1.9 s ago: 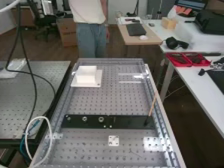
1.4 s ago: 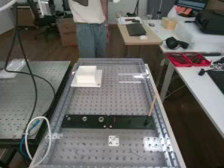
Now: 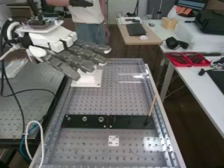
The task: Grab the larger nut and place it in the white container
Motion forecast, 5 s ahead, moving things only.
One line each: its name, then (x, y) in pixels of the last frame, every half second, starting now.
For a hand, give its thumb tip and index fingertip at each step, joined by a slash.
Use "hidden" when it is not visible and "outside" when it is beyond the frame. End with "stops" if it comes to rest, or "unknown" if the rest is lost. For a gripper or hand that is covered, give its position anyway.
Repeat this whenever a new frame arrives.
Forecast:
five-fingered robot hand: (79, 56)/(110, 50) (72, 76)/(99, 73) (70, 94)/(94, 95) (70, 108)/(86, 112) (74, 115)/(84, 120) (77, 117)/(85, 120) (79, 118)/(85, 120) (80, 118)/(86, 120) (81, 118)/(87, 118) stops
human hand in black glove on the left: (87, 2)/(93, 5) (85, 11)/(91, 13) (85, 19)/(90, 21) (87, 25)/(90, 28) (88, 28)/(91, 31) (89, 29)/(92, 33) (89, 30)/(92, 34) stops

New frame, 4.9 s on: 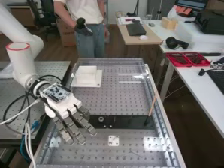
five-fingered robot hand: (82, 118)/(87, 119) (82, 119)/(87, 120) (82, 119)/(88, 120) (83, 119)/(88, 120) (83, 119)/(88, 120) (83, 119)/(88, 120) (83, 119)/(87, 120) (83, 118)/(87, 118) (84, 113)/(89, 113) (86, 106)/(90, 106) (88, 93)/(93, 93)
human hand in black glove on the left: (90, 31)/(92, 35) (90, 32)/(92, 35) (90, 33)/(93, 36) (90, 33)/(93, 36) (90, 33)/(93, 36) (90, 33)/(93, 36) (91, 34)/(93, 36) (91, 33)/(93, 36) (91, 30)/(93, 33) (92, 27)/(94, 29) (92, 23)/(95, 24)

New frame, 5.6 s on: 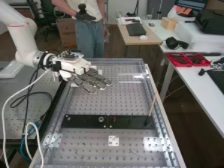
five-fingered robot hand: (91, 78)/(95, 77) (92, 66)/(97, 64) (88, 63)/(93, 61) (88, 67)/(94, 66) (87, 62)/(100, 57) (88, 38)/(109, 31) (90, 31)/(115, 24) (93, 28)/(122, 23) (93, 28)/(123, 22) stops
human hand in black glove on the left: (92, 17)/(96, 19) (91, 15)/(95, 16) (90, 16)/(93, 17) (89, 17)/(94, 18) (89, 10)/(94, 11) (87, 0)/(93, 1) outside outside outside outside outside
bare human hand on the right: (105, 34)/(105, 38) (103, 33)/(104, 36) (95, 31)/(97, 35) (97, 31)/(98, 35) (104, 31)/(107, 34) (126, 28)/(132, 28) (126, 29)/(134, 29) (128, 29)/(135, 29) (128, 29)/(135, 30) (128, 29)/(135, 30) outside

